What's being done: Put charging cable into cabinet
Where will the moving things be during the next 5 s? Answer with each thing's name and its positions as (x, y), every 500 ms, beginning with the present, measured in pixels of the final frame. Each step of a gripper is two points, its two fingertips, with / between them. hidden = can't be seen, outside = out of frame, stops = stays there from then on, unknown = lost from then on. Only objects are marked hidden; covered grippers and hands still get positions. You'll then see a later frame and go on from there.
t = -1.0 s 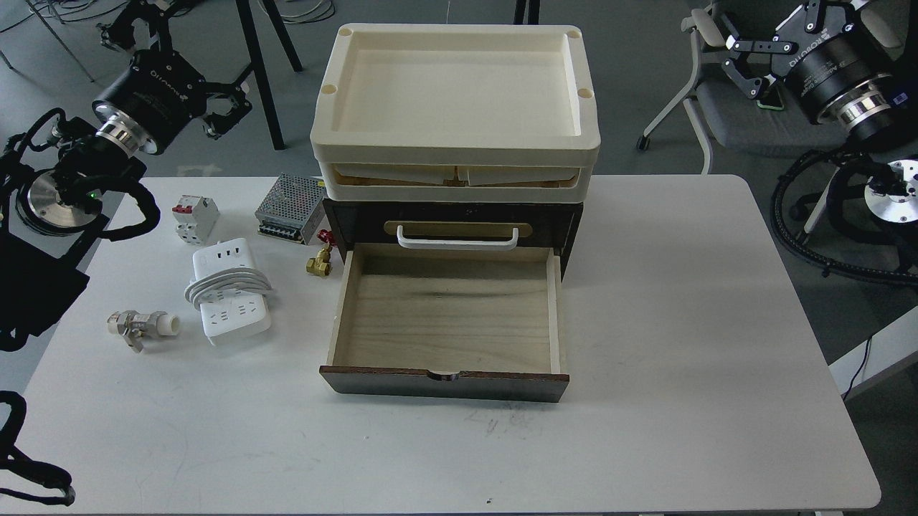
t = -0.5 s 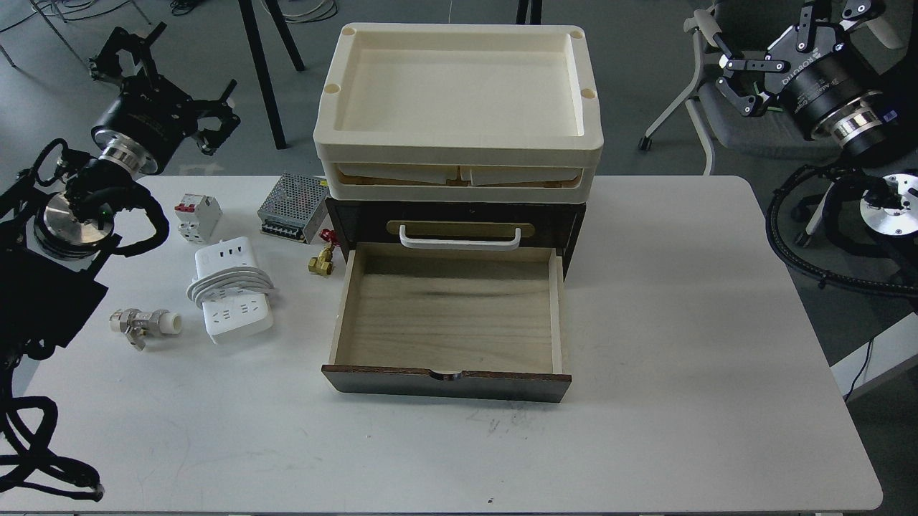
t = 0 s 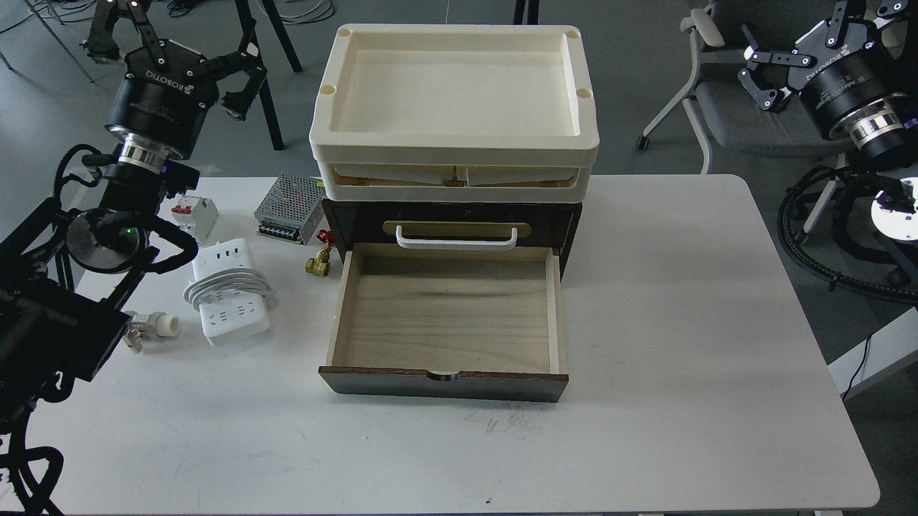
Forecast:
white power strip with coiled cable: (231, 291) (231, 291) (231, 291) (231, 290) (232, 288) (232, 286) (226, 277) (216, 264) (175, 239) (240, 296) (344, 315)
robot's left gripper: outside/(258, 24) outside/(156, 19) (205, 155)/(159, 144) (239, 280)/(197, 247) (226, 280)/(187, 248) (222, 285)/(201, 267) (214, 277)/(212, 275) (211, 264)/(211, 264) (142, 224)/(142, 224) (183, 282)/(183, 282) (319, 301)/(319, 301)
robot's right gripper: outside/(752, 25) outside/(781, 33) (893, 9)/(807, 70) (889, 27)/(806, 86) (889, 29)/(806, 87) (889, 38)/(808, 95) (887, 53)/(807, 109) (885, 61)/(807, 116) (889, 61)/(810, 116) (893, 62)/(814, 116) (899, 75)/(821, 127)

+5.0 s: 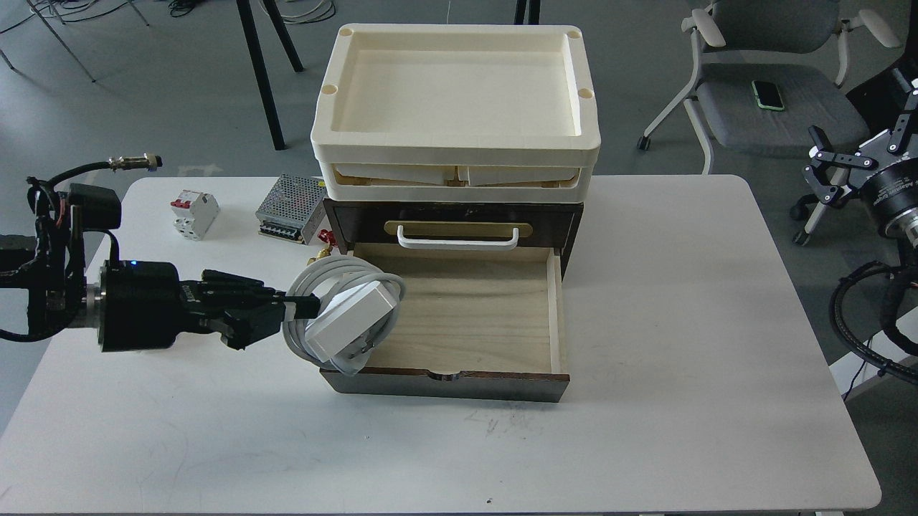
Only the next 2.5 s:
white power strip with coiled cable: (344, 315) (422, 304) (387, 300) (416, 306) (434, 319) (440, 338)
robot's left gripper: (319, 301)/(319, 301) (394, 294)/(394, 294) (363, 292)/(363, 292) (388, 296)/(388, 296) (421, 296)/(416, 299) (436, 290)/(424, 299)
robot's right gripper: (899, 75)/(821, 127) (897, 85)/(821, 137) (895, 88)/(818, 139) (899, 94)/(822, 144) (899, 96)/(823, 145) (905, 102)/(828, 150)

